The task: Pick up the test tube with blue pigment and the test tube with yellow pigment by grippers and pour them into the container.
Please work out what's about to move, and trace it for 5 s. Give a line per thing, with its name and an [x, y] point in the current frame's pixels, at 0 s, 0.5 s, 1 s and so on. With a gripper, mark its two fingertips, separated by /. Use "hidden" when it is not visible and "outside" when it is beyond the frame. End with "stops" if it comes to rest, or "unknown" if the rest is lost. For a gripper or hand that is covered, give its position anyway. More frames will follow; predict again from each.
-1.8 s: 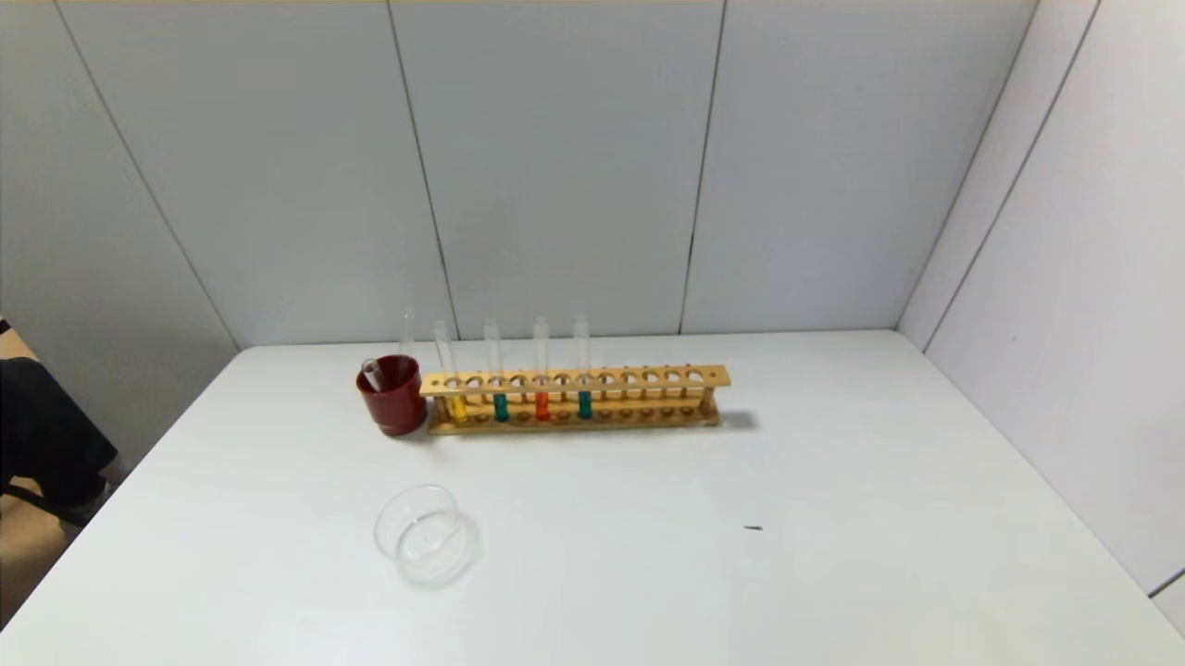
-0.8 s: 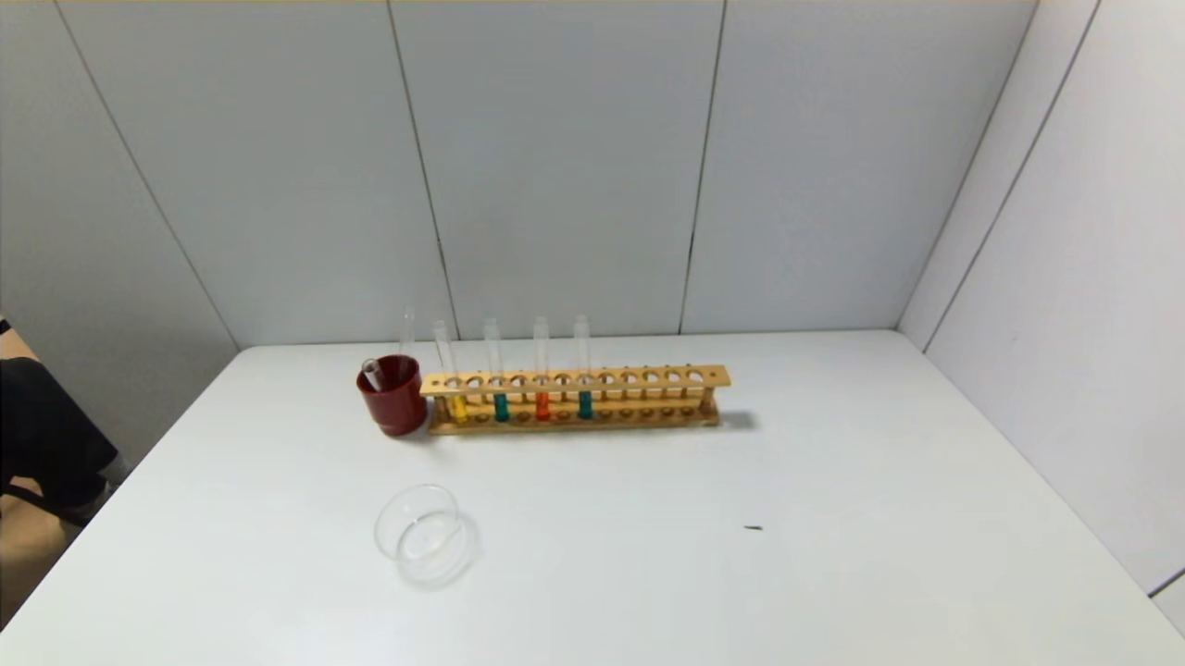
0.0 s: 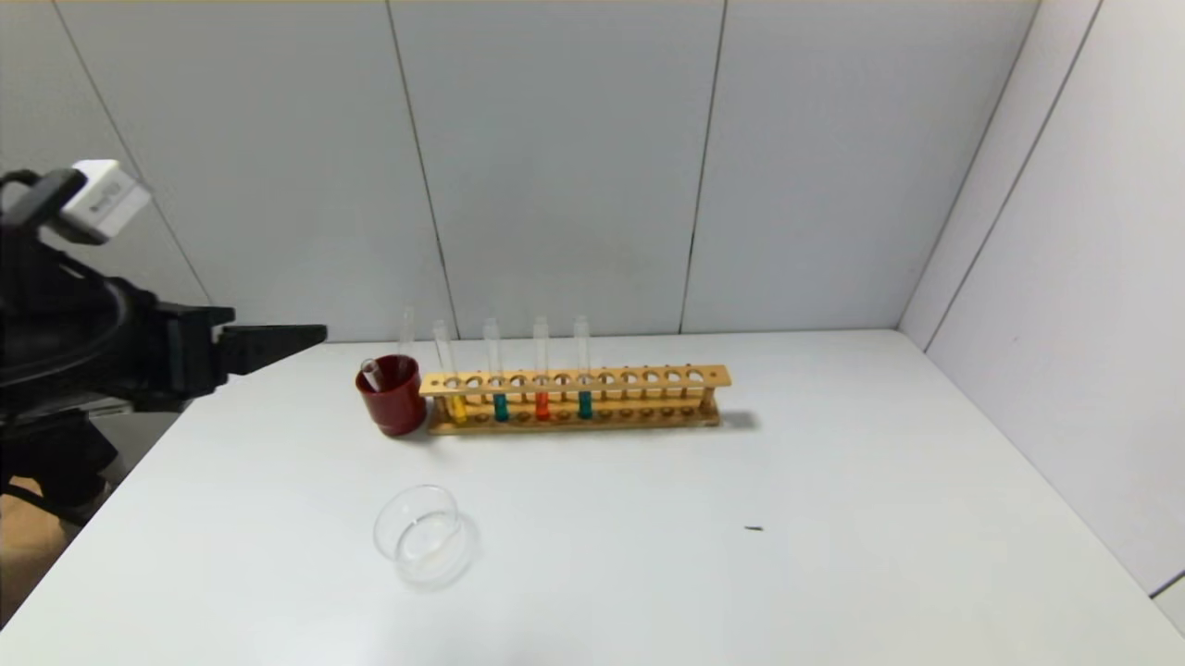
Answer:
test tube with yellow pigment: [450, 372] [450, 372] [450, 372] [450, 372] [450, 372] [450, 372] [450, 371] [450, 367] [444, 348] [439, 329] [418, 306]
robot's left gripper: [239, 306]/[324, 319] [351, 322]/[419, 335] [401, 335]/[464, 347] [415, 337]/[477, 347] [422, 334]/[483, 342] [427, 335]/[477, 341] [444, 337]/[454, 338] [445, 328]/[455, 329] [443, 308]/[453, 309] [434, 280]/[444, 281] [412, 236]/[424, 237]

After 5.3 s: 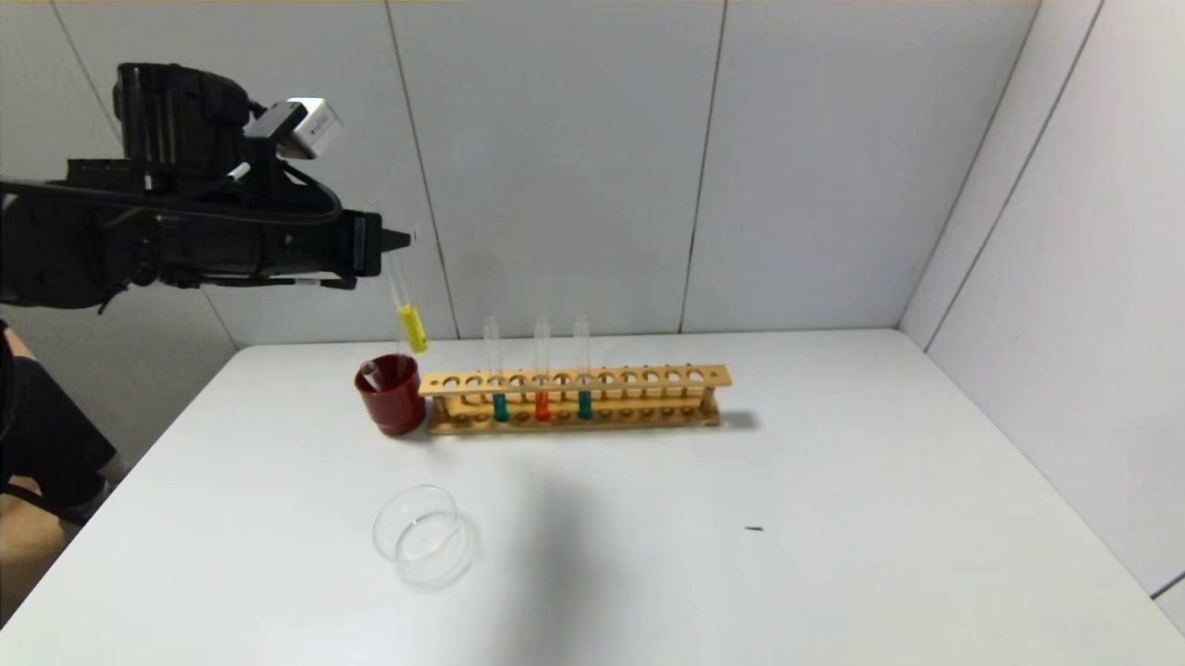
test tube with yellow pigment: [404, 290] [323, 357] [296, 413] [310, 416] [317, 407] [321, 408] [325, 410] [330, 411] stops
robot's left gripper: [388, 229]/[400, 231] [324, 303]/[336, 311] [313, 370]/[323, 382] [328, 383]/[336, 397] [338, 387]/[343, 401] [344, 400]/[346, 415] [350, 412]/[350, 426] [356, 415]/[354, 429] [373, 421]/[369, 434] [365, 423]/[361, 435] [366, 427]/[361, 440]

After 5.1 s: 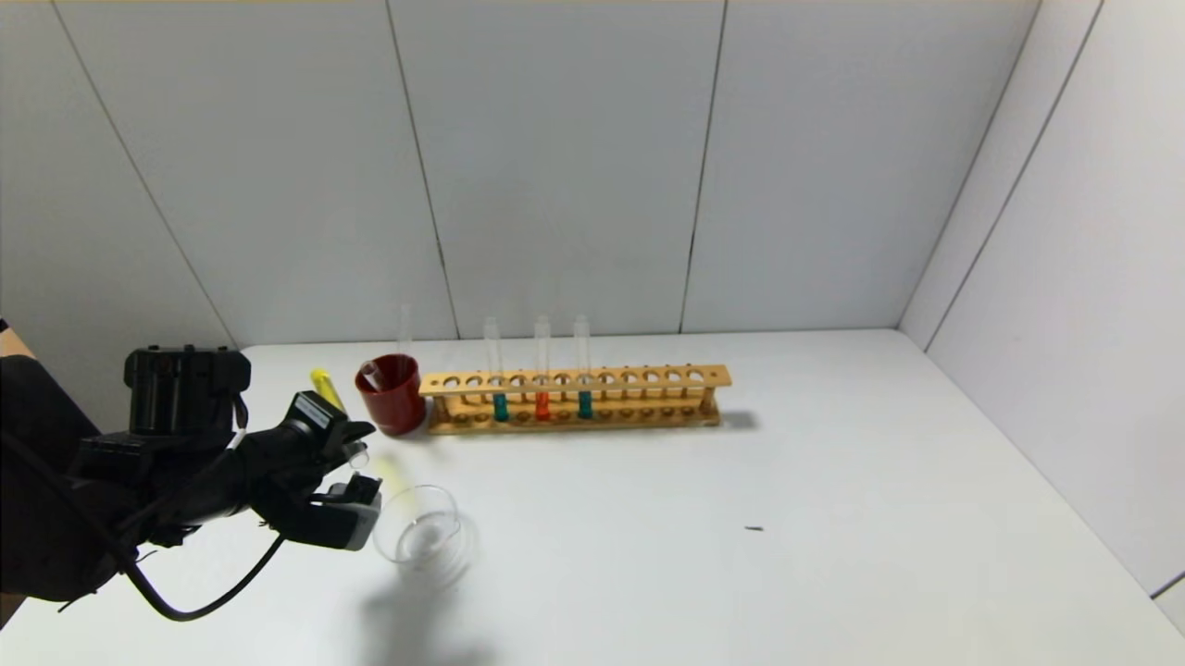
test tube with yellow pigment: [339, 414] [339, 411] [341, 413] [347, 412] [350, 409] [351, 406] [356, 403] [356, 398] [339, 379] [303, 341] [271, 301]
robot's left gripper: [367, 427]/[361, 440] [367, 423]/[361, 435] [367, 428]/[360, 439] [373, 430]/[366, 441] [377, 425]/[369, 435] [375, 423]/[367, 433] [383, 422]/[375, 432] [381, 417]/[372, 427] [378, 407]/[369, 416] [326, 326]/[324, 341] [287, 256]/[297, 271]

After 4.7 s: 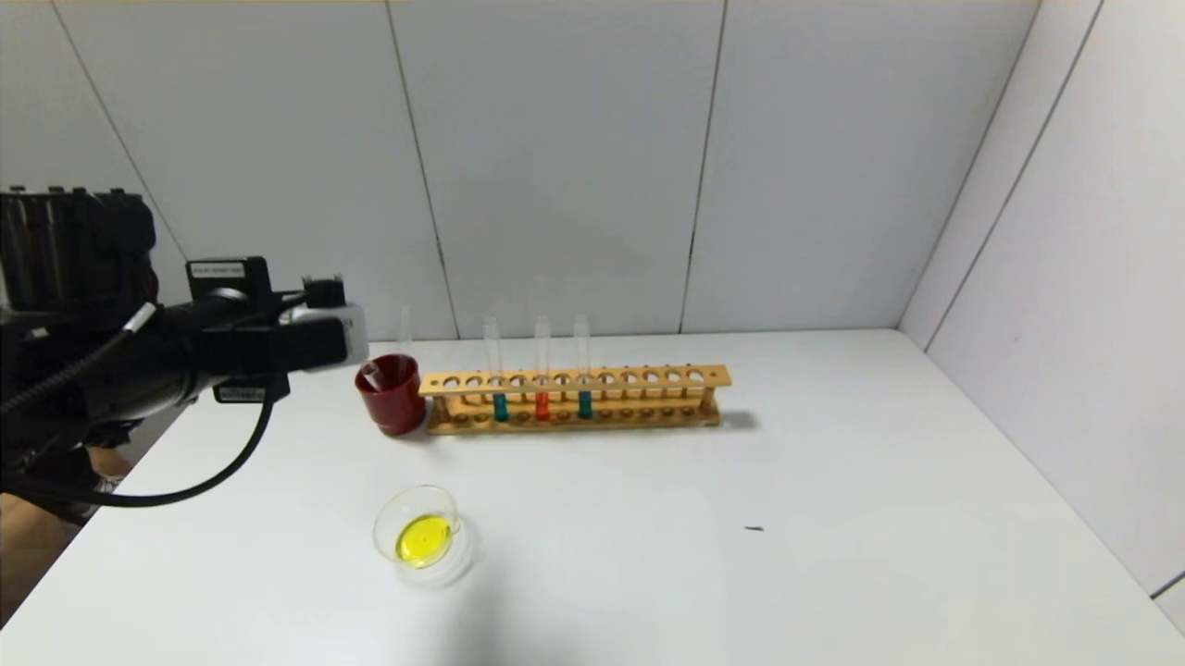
test tube with yellow pigment: [287, 326] [257, 279] [257, 276] [304, 292] [341, 322] [355, 341] [368, 358] [376, 363] stops
robot's left gripper: [306, 291]/[310, 308] [268, 222]/[284, 233] [243, 223]/[259, 223] [290, 247]/[303, 247] [324, 272]/[335, 271] [336, 285]/[346, 284] [343, 301]/[354, 300] [339, 307]/[366, 305] [313, 296]/[379, 289] [300, 272]/[374, 266] [343, 298]/[424, 299]

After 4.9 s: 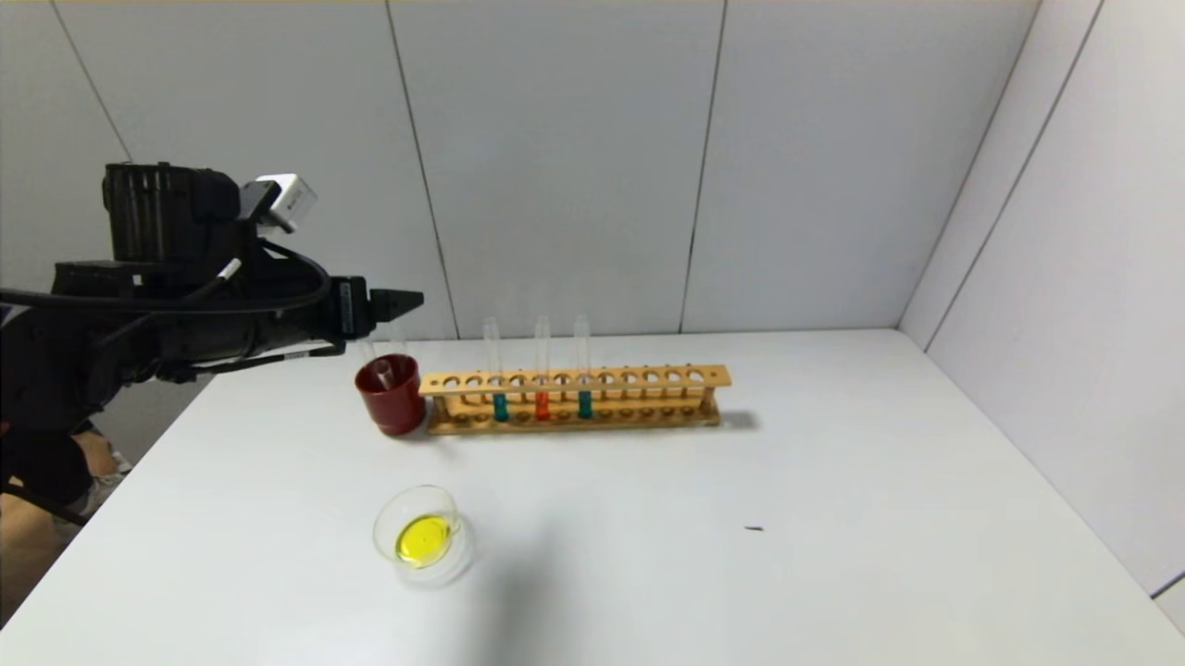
test tube with blue pigment: [496, 370] [496, 370] [496, 370] [496, 370] [496, 370] [496, 370] [496, 370] [496, 369] [489, 359] [471, 325] [452, 291]
robot's left gripper: [335, 288]/[415, 289] [395, 334]/[476, 344] [432, 351]/[510, 360] [454, 355]/[527, 362] [461, 353]/[532, 359] [454, 349]/[524, 355] [458, 351]/[524, 356] [483, 356]/[504, 358] [488, 351]/[499, 352] [478, 294]/[489, 296] [461, 251]/[474, 253]

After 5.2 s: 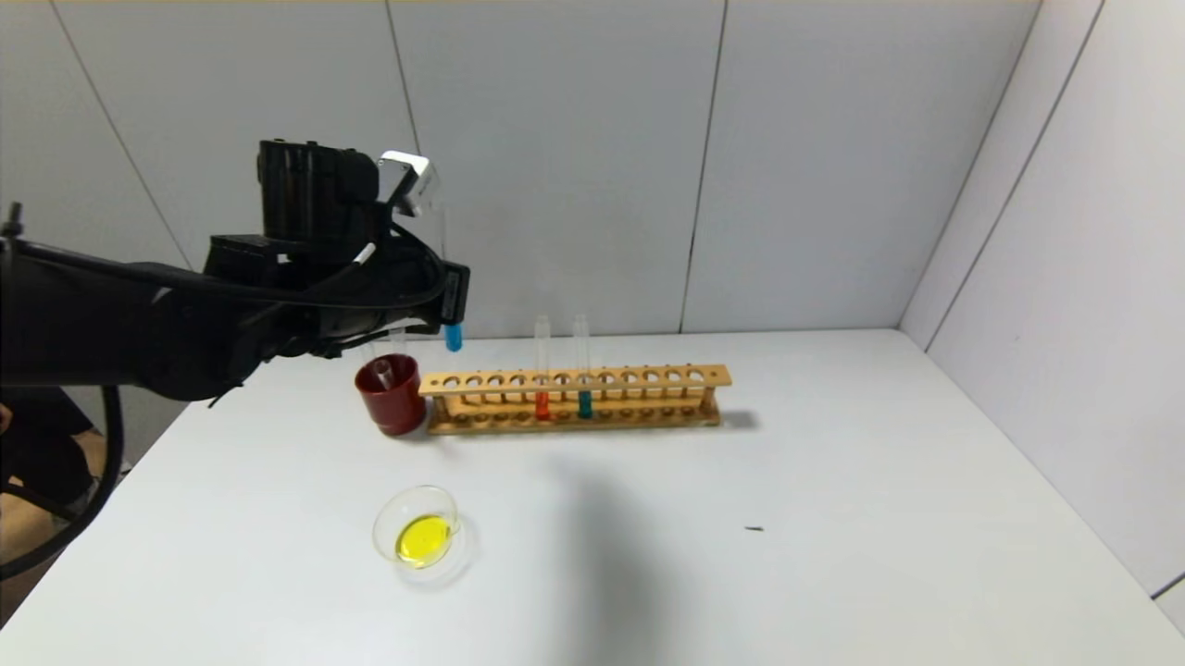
test tube with blue pigment: [444, 278] [360, 324] [289, 378] [257, 415] [250, 442] [275, 449] [307, 438] [308, 427] [313, 417] [321, 419] [330, 426]
robot's left gripper: [448, 261]/[461, 264] [356, 309]/[370, 312] [286, 367]/[298, 377] [263, 407]/[269, 423] [245, 418]/[244, 434] [290, 430]/[287, 445] [317, 424]/[314, 438] [321, 411]/[318, 425] [321, 399]/[317, 412] [336, 413]/[329, 425] [340, 419]/[333, 430]

